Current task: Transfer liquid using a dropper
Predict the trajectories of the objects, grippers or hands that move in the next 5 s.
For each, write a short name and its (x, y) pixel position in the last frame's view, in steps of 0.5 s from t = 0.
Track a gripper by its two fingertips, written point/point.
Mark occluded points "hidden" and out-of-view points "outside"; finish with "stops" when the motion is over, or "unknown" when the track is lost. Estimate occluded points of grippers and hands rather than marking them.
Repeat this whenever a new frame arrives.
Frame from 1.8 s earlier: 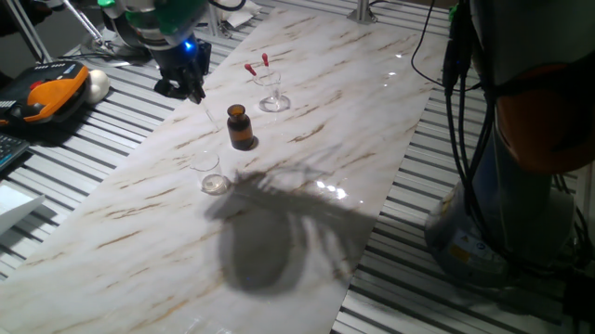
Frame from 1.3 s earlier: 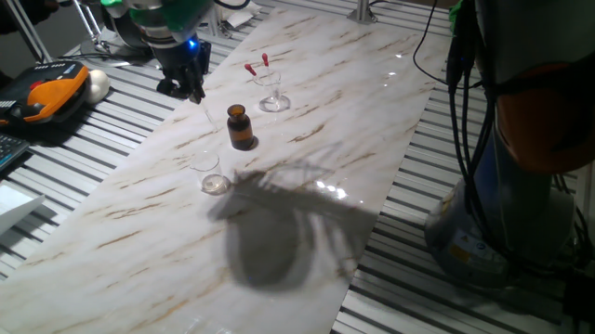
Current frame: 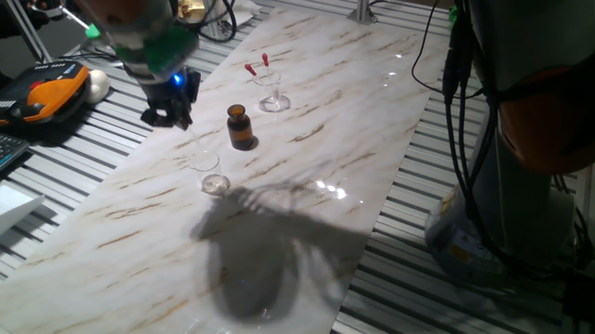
glass dropper with red bulb: (192, 137) (197, 148) (202, 158) (205, 162) (206, 164) (207, 165) (208, 167) (209, 168) stops
gripper: (183, 124)/(186, 120) (188, 137)/(191, 134) (193, 143)/(196, 140) (197, 148)/(200, 145) (199, 151)/(202, 148) (201, 153)/(203, 150) (201, 154)/(203, 151) (199, 158)/(203, 154) (197, 161)/(206, 151) stops

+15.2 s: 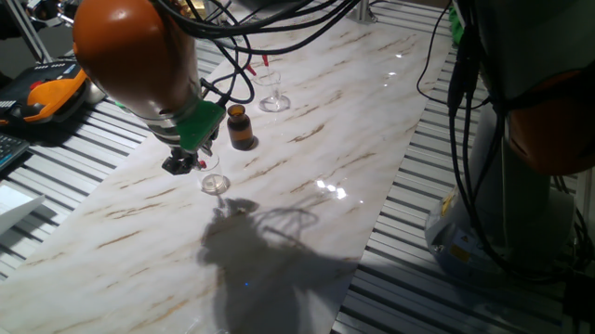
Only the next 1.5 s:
gripper: (197, 163)/(206, 152) (195, 156)/(203, 147) (197, 141)/(200, 138) (202, 123)/(202, 123)

